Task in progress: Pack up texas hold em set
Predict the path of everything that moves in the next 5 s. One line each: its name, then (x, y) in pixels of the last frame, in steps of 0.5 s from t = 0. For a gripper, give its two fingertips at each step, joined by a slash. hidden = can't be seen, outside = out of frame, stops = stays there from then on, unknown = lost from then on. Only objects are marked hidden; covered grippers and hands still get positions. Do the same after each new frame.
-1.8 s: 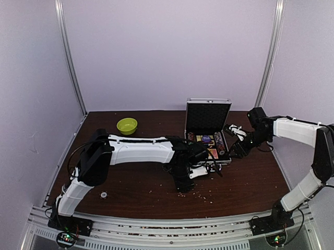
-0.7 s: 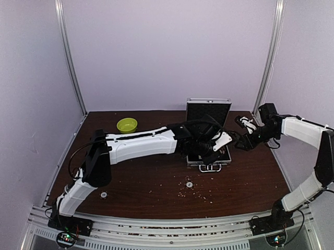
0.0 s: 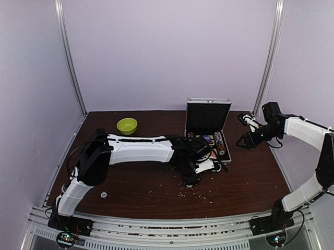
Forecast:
left gripper: (188, 185)/(198, 182) (184, 188)/(194, 185) (185, 189)/(194, 185) (169, 168)/(177, 163) (152, 147)/(160, 141) (144, 135)/(152, 128) stops
right gripper: (236, 144)/(243, 148) (235, 145)/(243, 149) (234, 146)/(242, 149) (219, 160)/(226, 160) (204, 173)/(209, 172) (193, 187)/(198, 183) (190, 190)/(190, 183) (188, 188)/(188, 182) (188, 188)/(188, 182) (195, 181)/(194, 175) (208, 167)/(207, 161)

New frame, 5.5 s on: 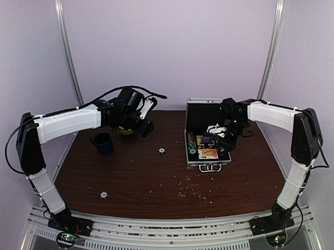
left gripper: (144, 137)/(152, 130) (144, 138)/(153, 131) (145, 139)/(153, 133) (145, 141)/(154, 134) (143, 145)/(151, 138) (138, 152)/(145, 147) (121, 176)/(127, 169) (108, 192)/(116, 189) (103, 197)/(112, 199) (101, 196)/(111, 198) (101, 194)/(111, 195)
right gripper: (222, 152)/(221, 146) (225, 153)/(222, 148) (224, 154)/(222, 149) (223, 155)/(221, 150) (221, 158)/(220, 154) (217, 164)/(220, 161) (214, 166)/(218, 164) stops

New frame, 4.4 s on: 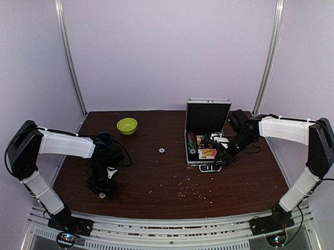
black and white poker chip: (102, 195) (102, 195) (102, 196) (103, 197) (120, 196) (127, 194) (127, 194) (146, 191) (173, 188) hidden hidden
left gripper: (101, 197)/(111, 198) (101, 194)/(111, 196) (101, 194)/(110, 196) (101, 198)/(107, 199) (122, 193)/(131, 196) (125, 194)/(131, 196) (125, 194)/(131, 195) (144, 192)/(150, 193) (180, 188)/(186, 188) (198, 182)/(204, 179) (179, 169)/(186, 167)
right gripper: (213, 167)/(218, 165) (213, 167)/(218, 166) (213, 168)/(218, 166) (213, 168)/(218, 167) (213, 168)/(218, 167) (213, 168)/(218, 167) (213, 168)/(218, 167) (218, 163)/(223, 164) (227, 154)/(234, 157) (234, 150)/(241, 153) (230, 151)/(237, 154)

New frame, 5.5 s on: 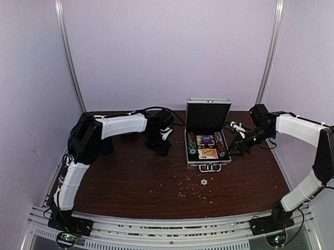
left gripper: (161, 155)/(167, 154) (160, 153)/(166, 153) (163, 157)/(170, 156) (176, 171)/(184, 168) (191, 181)/(199, 178) (199, 184)/(207, 182) (200, 186)/(209, 183) (200, 187)/(209, 184) (194, 178)/(203, 174) (162, 147)/(171, 141) (153, 133)/(162, 125)
right gripper: (226, 153)/(233, 156) (225, 154)/(232, 157) (225, 155)/(233, 157) (228, 154)/(235, 156) (230, 153)/(236, 156) (230, 154)/(236, 157) (230, 155)/(236, 157) (229, 156)/(236, 158) (231, 150)/(238, 152) (228, 130)/(237, 134) (210, 163)/(215, 161)

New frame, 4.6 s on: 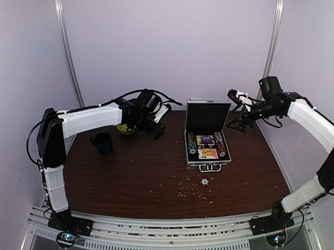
left gripper: (155, 140)/(164, 133) (152, 131)/(161, 123) (153, 133)/(162, 125) (154, 135)/(163, 128) (155, 136)/(164, 130) (156, 138)/(165, 131) (156, 138)/(165, 132) (156, 140)/(166, 133) (157, 140)/(166, 135) (157, 142)/(166, 136) (157, 144)/(166, 138)
right gripper: (226, 126)/(237, 130) (206, 172)/(210, 169) (206, 183)/(206, 177) (204, 187)/(204, 180) (204, 187)/(203, 181) (204, 186)/(202, 180) (204, 184)/(203, 179) (208, 178)/(207, 173) (220, 159)/(218, 154) (223, 157)/(221, 152) (223, 158)/(221, 153)

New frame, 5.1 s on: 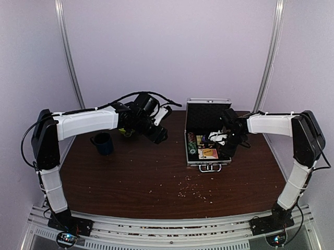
aluminum poker case: (208, 135) (208, 135) (208, 135) (208, 135) (208, 137) (208, 141) (208, 145) (202, 149) (190, 151) stops
left gripper: (157, 144)/(166, 138) (157, 144)/(166, 139) (157, 145)/(166, 139) (157, 144)/(166, 139) (157, 144)/(167, 139) (158, 145)/(167, 140) (158, 146)/(167, 141) (158, 146)/(167, 141) (158, 146)/(167, 140) (170, 161)/(178, 156) (181, 176)/(189, 173)
right gripper: (223, 158)/(221, 153) (223, 159)/(220, 154) (223, 149)/(222, 145) (223, 108)/(227, 110) (223, 94)/(230, 99) (223, 116)/(230, 119) (224, 139)/(230, 139) (218, 161)/(223, 159) (204, 182)/(206, 177) (207, 158)/(211, 157) (210, 135)/(217, 137)

